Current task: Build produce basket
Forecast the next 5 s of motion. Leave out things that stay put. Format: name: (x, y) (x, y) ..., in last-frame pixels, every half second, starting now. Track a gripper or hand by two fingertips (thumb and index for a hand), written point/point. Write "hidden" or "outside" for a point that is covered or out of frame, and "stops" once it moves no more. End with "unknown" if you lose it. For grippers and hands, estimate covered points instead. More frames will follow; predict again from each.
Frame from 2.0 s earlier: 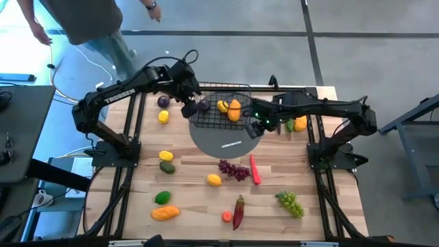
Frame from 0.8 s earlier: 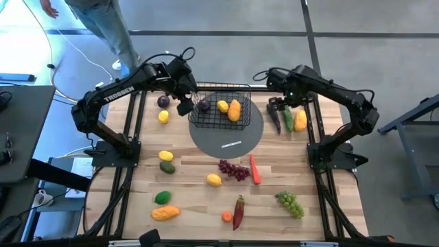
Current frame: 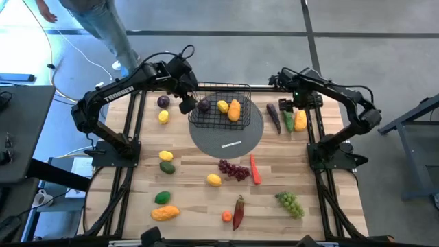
large orange mango: (300, 121) (300, 121) (300, 121) (301, 121) (302, 121) (301, 117) (288, 94) (262, 81) (243, 91) (236, 102) (233, 107)
hand on the left: (57, 17)/(55, 23) (51, 9)/(49, 16) (73, 78)/(68, 82) (57, 17)/(54, 21) outside outside outside outside outside outside outside
robot's left gripper: (192, 92)/(196, 101) (192, 89)/(196, 99) (192, 89)/(196, 99) (191, 88)/(196, 98) (192, 88)/(196, 98) (192, 88)/(196, 97) (188, 83)/(193, 93) (183, 79)/(189, 87) stops
robot's right gripper: (293, 113)/(305, 112) (294, 115)/(306, 115) (294, 115)/(306, 117) (296, 119)/(307, 121) (299, 119)/(306, 120) (297, 113)/(303, 115) (285, 89)/(291, 91) (258, 76)/(264, 77) (239, 91)/(245, 90) (232, 102)/(238, 100) (232, 105)/(238, 103)

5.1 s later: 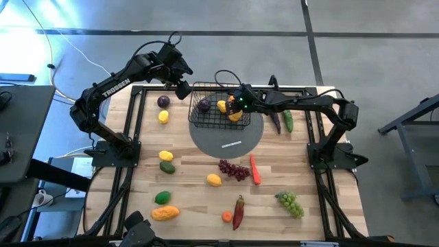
large orange mango: (233, 107) (236, 117) (231, 123) stops
robot's left gripper: (183, 78)/(188, 87) (183, 78)/(188, 87) (173, 83)/(180, 91) (169, 99)/(174, 107) (169, 118)/(167, 129) (167, 136)/(162, 146) (168, 145)/(162, 154) (167, 146)/(161, 156) (167, 150)/(161, 158) stops
robot's right gripper: (232, 105)/(239, 103) (231, 103)/(240, 101) (232, 95)/(241, 92) (231, 91)/(240, 87) (235, 92)/(243, 85) stops

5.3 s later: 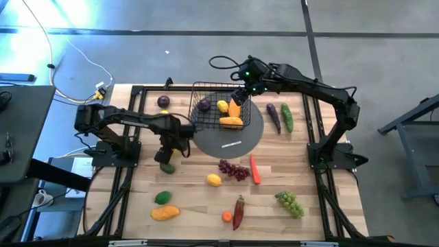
yellow lemon: (174, 149) (191, 128) (206, 107) (212, 105) (217, 102) (224, 103) stops
robot's left gripper: (172, 146)/(169, 152) (189, 127)/(190, 134) (207, 105)/(209, 111) (214, 96)/(217, 102) (215, 101)/(218, 107) (213, 98)/(218, 106) (213, 93)/(216, 102) (199, 89)/(204, 99) (185, 98)/(189, 108) (174, 114)/(179, 124) (171, 122)/(176, 132)
robot's right gripper: (236, 94)/(244, 87) (234, 92)/(242, 86) (232, 87)/(241, 82) (236, 81)/(246, 77) (236, 82)/(246, 77) (235, 92)/(245, 88) (226, 114)/(236, 109) (225, 135)/(233, 128) (225, 150)/(232, 142) (216, 163)/(222, 153) (215, 177)/(217, 166)

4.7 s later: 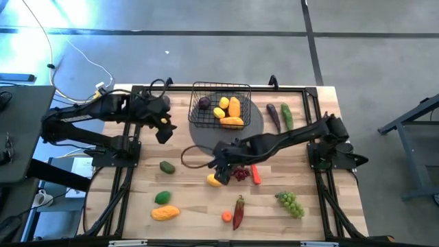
small yellow mango: (214, 180) hidden hidden hidden hidden hidden hidden hidden (212, 110) stops
robot's left gripper: (171, 117)/(176, 127) (170, 122)/(176, 132) (170, 121)/(174, 132) (170, 121)/(174, 132) (170, 121)/(174, 132) (171, 120)/(173, 133) (167, 121)/(168, 134) stops
robot's right gripper: (215, 169)/(220, 158) (212, 179)/(214, 168) (212, 184)/(214, 173) (211, 185)/(215, 175) (212, 186)/(216, 178) (207, 183)/(211, 178) (204, 160)/(209, 155) (207, 127)/(212, 122) (213, 115)/(217, 110) stops

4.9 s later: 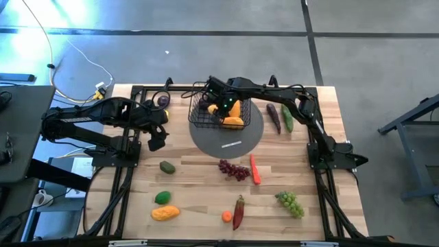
small yellow mango: (214, 110) (210, 119) stops
robot's left gripper: (165, 122)/(168, 134) (166, 126)/(168, 138) (164, 128)/(167, 141) (166, 144)/(163, 158) (169, 156)/(164, 168) (170, 160)/(164, 172) (171, 162)/(165, 174) (170, 165)/(167, 171) (172, 162)/(170, 168) (186, 153)/(184, 160) (200, 130)/(199, 138)
robot's right gripper: (216, 117)/(219, 111) (215, 119)/(219, 110) (211, 110)/(216, 102) (212, 103)/(219, 95) (215, 105)/(223, 98) (215, 105)/(223, 98) (216, 105)/(223, 98) (218, 104)/(226, 97) (225, 97)/(232, 89) (236, 90)/(243, 81) (242, 89)/(249, 79)

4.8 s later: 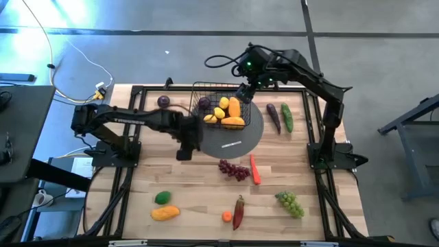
dark green avocado: hidden hidden (211, 92) (215, 93) (215, 98) (214, 101) (214, 102) stops
robot's left gripper: (195, 141)/(194, 148) (208, 113)/(208, 120) (211, 88)/(215, 94) (215, 91)/(219, 95) (214, 94)/(218, 98) (212, 92)/(218, 99) (210, 89)/(217, 96) (198, 88)/(205, 97) (190, 95)/(196, 105) (185, 106)/(189, 117) (172, 105)/(176, 117)
robot's right gripper: (241, 90)/(248, 80) (243, 87)/(250, 78) (242, 86)/(251, 78) (246, 84)/(256, 77) (245, 84)/(256, 78) (244, 92)/(254, 85) (241, 100)/(250, 93) (237, 119)/(244, 110) (235, 139)/(242, 130) (234, 173)/(238, 161) (226, 199)/(228, 186)

